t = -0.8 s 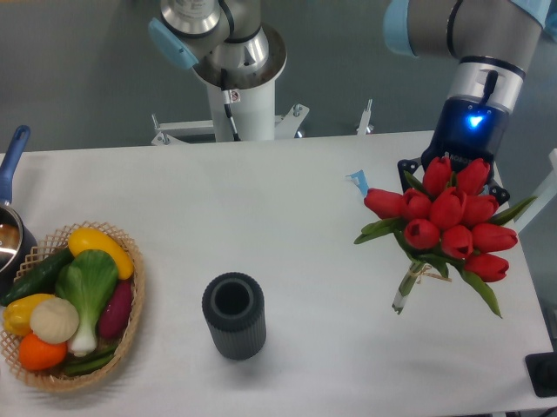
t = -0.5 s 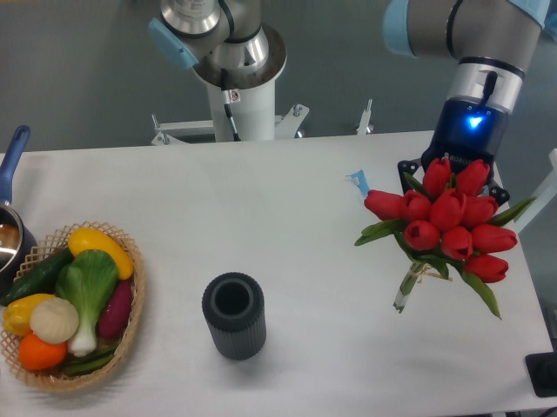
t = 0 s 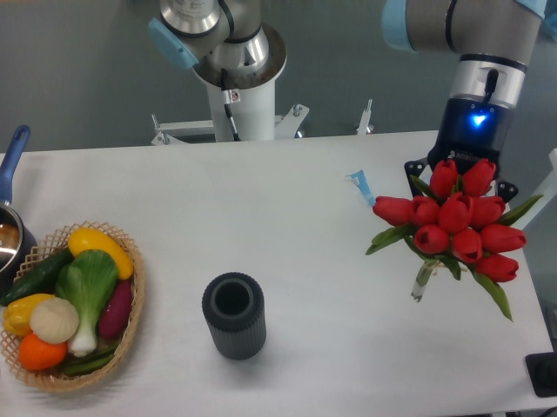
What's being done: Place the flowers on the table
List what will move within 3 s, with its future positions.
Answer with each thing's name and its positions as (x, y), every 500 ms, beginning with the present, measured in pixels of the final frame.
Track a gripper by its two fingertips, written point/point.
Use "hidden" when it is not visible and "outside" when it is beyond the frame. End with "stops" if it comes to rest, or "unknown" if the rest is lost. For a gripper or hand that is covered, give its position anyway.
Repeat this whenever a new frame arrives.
red tulip bouquet: (453, 231) (443, 246) (403, 281) (381, 299) (367, 313) (362, 323) (362, 327)
gripper: (448, 252)/(429, 246) (451, 251)/(433, 248) (425, 262)/(410, 258) (410, 277)/(397, 271) (386, 297)/(374, 290) (399, 308)/(361, 286) (442, 300)/(391, 280)

